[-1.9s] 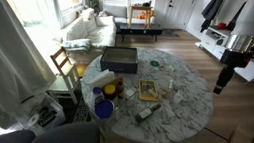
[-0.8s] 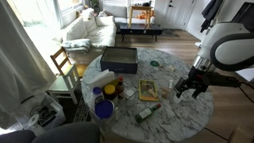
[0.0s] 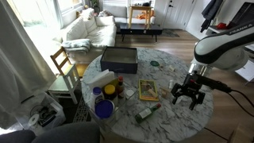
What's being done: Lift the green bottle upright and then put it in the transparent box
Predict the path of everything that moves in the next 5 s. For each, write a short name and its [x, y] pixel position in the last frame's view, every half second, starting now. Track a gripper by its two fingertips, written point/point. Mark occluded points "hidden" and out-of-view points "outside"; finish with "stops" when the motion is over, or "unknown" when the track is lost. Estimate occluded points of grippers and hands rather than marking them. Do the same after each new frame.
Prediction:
green glass bottle with red cap: [147, 113] [147, 113] [147, 113] [147, 113] [147, 113] [147, 113] [148, 115] [150, 112] [155, 108] [158, 105] [159, 102]
gripper: [190, 109]/[175, 105] [186, 111]/[171, 104] [182, 111]/[167, 103] [173, 108]/[161, 99] [166, 110]/[158, 103] [163, 111]/[156, 104] [159, 111]/[156, 107] [160, 108]/[157, 104] [167, 101]/[163, 98] [169, 95]/[165, 93] [169, 90]/[164, 89]

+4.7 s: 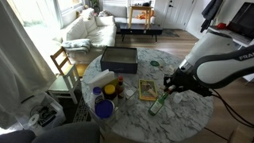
green glass bottle with red cap: [159, 103] [159, 101] [161, 101] [164, 101] [165, 102] [164, 102] [164, 102] [164, 102] [163, 100] [156, 93] [141, 90]
gripper: [170, 93]/[165, 91] [169, 90]/[164, 88] [171, 85]/[165, 85] [172, 88]/[167, 89] [174, 88]/[165, 89] [177, 91]/[162, 93] [174, 91]/[163, 93] [171, 92]/[166, 93] [171, 92]/[166, 93] [165, 80]/[161, 82] [152, 71]/[147, 73]

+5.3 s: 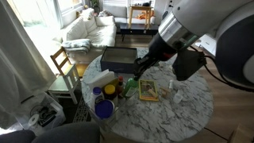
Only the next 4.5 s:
green glass bottle with red cap: [131, 87] [125, 85] [125, 89] [125, 93] [124, 96] [123, 98] [122, 100] stops
gripper: [140, 71]/[135, 73] [134, 70]/[129, 72] [130, 77]/[126, 79] [130, 80]/[125, 83] [127, 87]/[123, 90] [127, 89]/[122, 93] [130, 84]/[120, 90] [149, 75]/[135, 78] [170, 67]/[161, 67] [188, 62]/[182, 61]

